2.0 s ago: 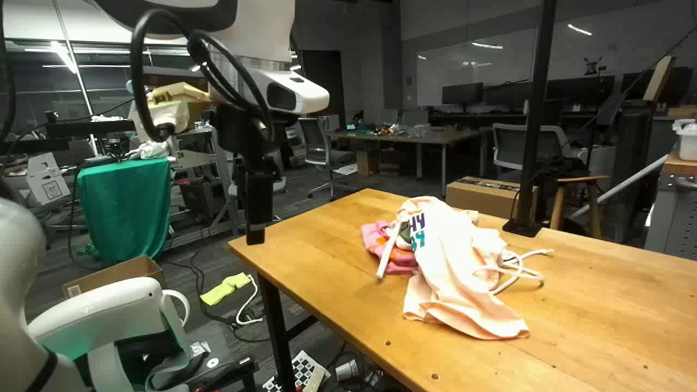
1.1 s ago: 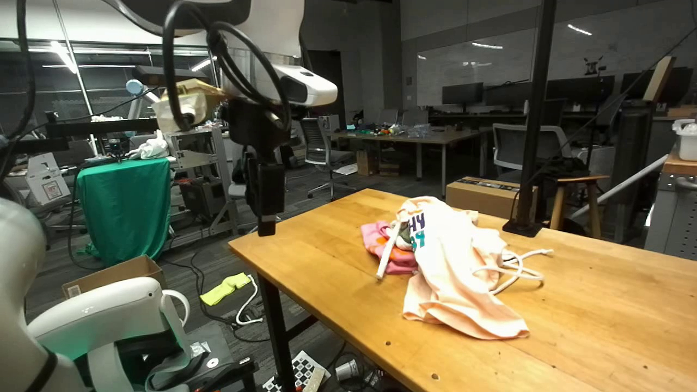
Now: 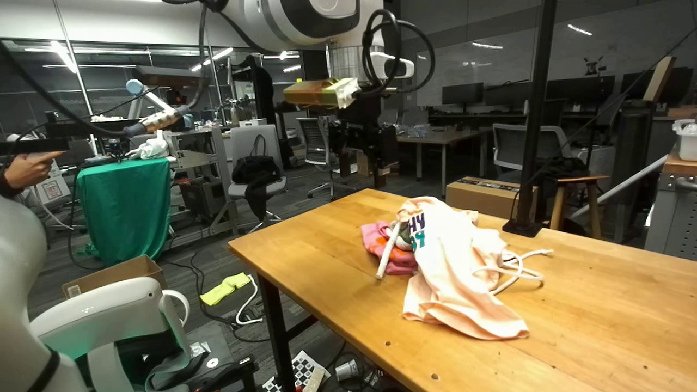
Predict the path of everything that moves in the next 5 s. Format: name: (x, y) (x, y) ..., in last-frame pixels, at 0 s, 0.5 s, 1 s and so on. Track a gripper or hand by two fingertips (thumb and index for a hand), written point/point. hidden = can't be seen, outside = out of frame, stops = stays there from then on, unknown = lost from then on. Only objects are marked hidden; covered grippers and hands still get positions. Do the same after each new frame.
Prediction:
peach T-shirt: (457, 272) (457, 272) (457, 272) (457, 272) (458, 273) (459, 275) (461, 274) (471, 266) (493, 248) (522, 230) (563, 211)
operator's hand holding a controller: (41, 156)/(63, 152) (50, 168)/(77, 167) (53, 184)/(84, 182) (58, 192)/(86, 190) (59, 197)/(83, 195) (56, 197)/(75, 197) (47, 186)/(62, 188) (36, 170)/(51, 174) (34, 162)/(50, 165) (41, 162)/(59, 166) (65, 179)/(85, 182)
gripper: (380, 188)/(348, 178) (409, 192)/(373, 186) (426, 208)/(389, 204) (438, 223)/(401, 221) (456, 227)/(418, 227) (458, 233)/(430, 233) (451, 235)/(445, 235) (472, 218)/(469, 218) (504, 188)/(500, 189) (532, 163)/(528, 164) (570, 142)/(566, 143)

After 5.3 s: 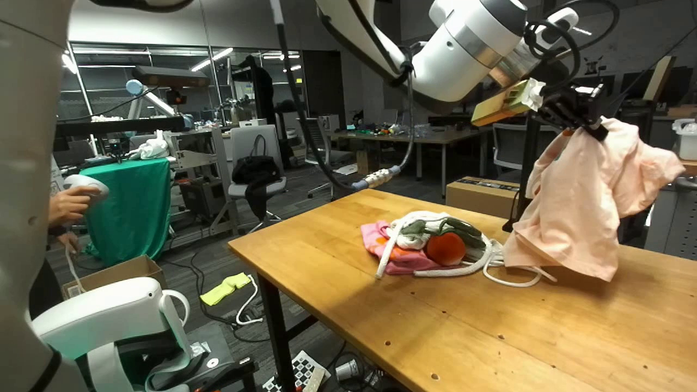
peach T-shirt: (585, 201) (637, 220) (651, 255) (648, 284) stops
operator's hand holding a controller: (78, 188)/(99, 191) (81, 197)/(93, 202) outside outside outside outside (54, 170)/(82, 169) (66, 181)/(91, 179) (74, 189)/(97, 187) (76, 192)/(97, 191) (70, 188)/(89, 189)
gripper: (604, 137)/(599, 138) (673, 143)/(668, 144) outside outside/(654, 150) (582, 155)/(544, 163) (484, 188)/(454, 192) (416, 209)/(393, 208) (397, 214)/(377, 210) (395, 229)/(375, 223) (406, 234)/(384, 230) (412, 237)/(395, 234)

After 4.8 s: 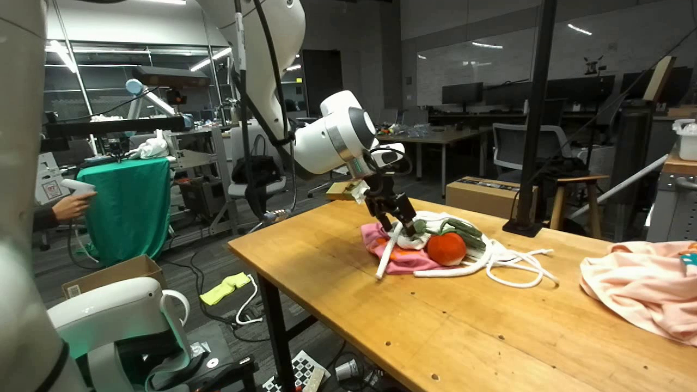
thick white rope: (433, 245) (436, 241) (439, 237) (443, 232) (477, 218) (518, 208) (559, 256) (601, 308) (631, 357) (596, 376) (608, 376)
operator's hand holding a controller: (76, 193)/(96, 194) (61, 180)/(80, 183) (47, 167)/(64, 172) (30, 156)/(45, 161) outside outside outside outside outside outside outside
gripper: (412, 235)/(390, 231) (411, 238)/(401, 236) (411, 232)/(409, 232) (428, 211)/(426, 211) (474, 176)/(471, 177) (531, 154)/(527, 155) (606, 165)/(601, 166) outside outside outside outside

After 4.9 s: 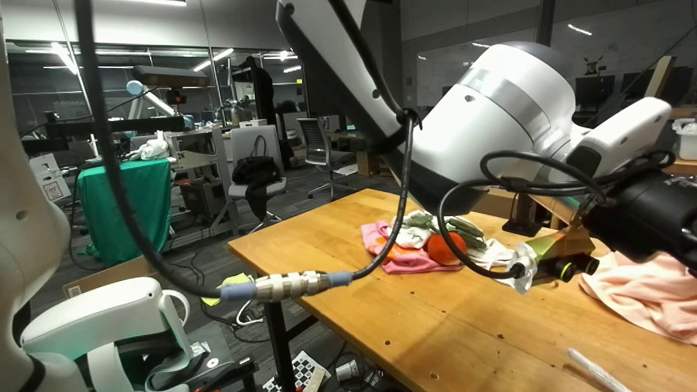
thick white rope: (608, 377) (614, 372) (643, 367) (599, 380) (584, 386) stops
operator's hand holding a controller: outside outside outside outside outside outside (33, 168)/(59, 170) (43, 183)/(73, 183) (41, 194)/(69, 195) (44, 202)/(63, 205) (50, 212)/(70, 213)
gripper: outside outside outside outside (673, 345)/outside (590, 276)/(592, 254) (488, 219)/(481, 205) (435, 213)/(421, 201) (421, 230)/(403, 217) (441, 243)/(421, 228) (449, 250)/(427, 234)

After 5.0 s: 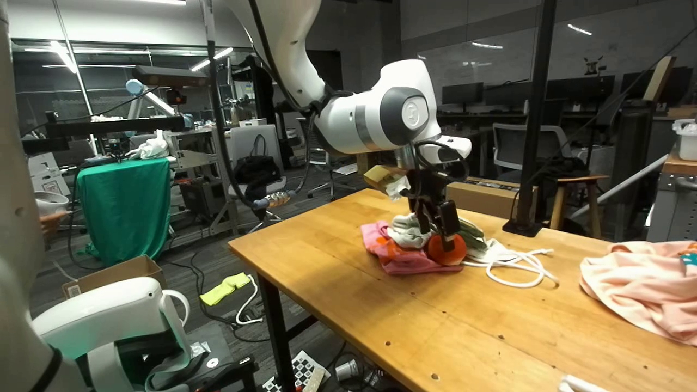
red plush radish with green leaves: (448, 242) (450, 243) (450, 243) (451, 244) (460, 247) (468, 244) (477, 222) (478, 187) (455, 162) (417, 154) (379, 146)
thin white cord: (515, 266) (515, 266) (515, 266) (516, 266) (522, 266) (530, 267) (526, 263) stops
operator's hand holding a controller: (50, 212)/(70, 213) (51, 216)/(67, 215) (50, 221)/(62, 223) (51, 228)/(63, 230) (51, 223)/(60, 226) outside outside (16, 125)/(35, 130) (34, 127)/(52, 131) (68, 130)/(84, 134) (102, 132)/(117, 137)
gripper: (449, 250)/(427, 234) (457, 253)/(433, 236) (459, 257)/(435, 238) (463, 263)/(439, 242) (460, 260)/(449, 250) (461, 254)/(457, 250) (472, 235)/(468, 232) (476, 194)/(472, 193) (453, 155)/(449, 155) (410, 153)/(406, 153) (377, 147)/(373, 148)

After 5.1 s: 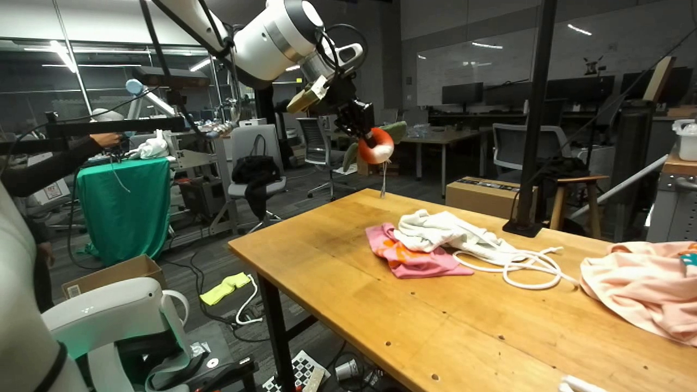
red plush radish with green leaves: (374, 145) (370, 151) (366, 157) (365, 174) (362, 187) (365, 193) stops
operator's hand holding a controller: (107, 133)/(121, 137) (125, 141)/(137, 147) (144, 149)/(154, 157) (145, 158)/(154, 163) (141, 164)/(152, 169) (140, 162)/(152, 162) (124, 150)/(139, 150) (101, 144)/(118, 145) (78, 169)/(100, 171) (87, 182)/(111, 183) (89, 191)/(114, 192)
gripper: (374, 146)/(371, 147) (370, 148)/(367, 148) (368, 156)/(365, 157) (366, 175)/(364, 175) (361, 188)/(358, 188) (364, 194)/(361, 193) (371, 190)/(359, 188) (379, 166)/(364, 165) (397, 174)/(383, 173) (416, 200)/(401, 198) (426, 211)/(412, 208)

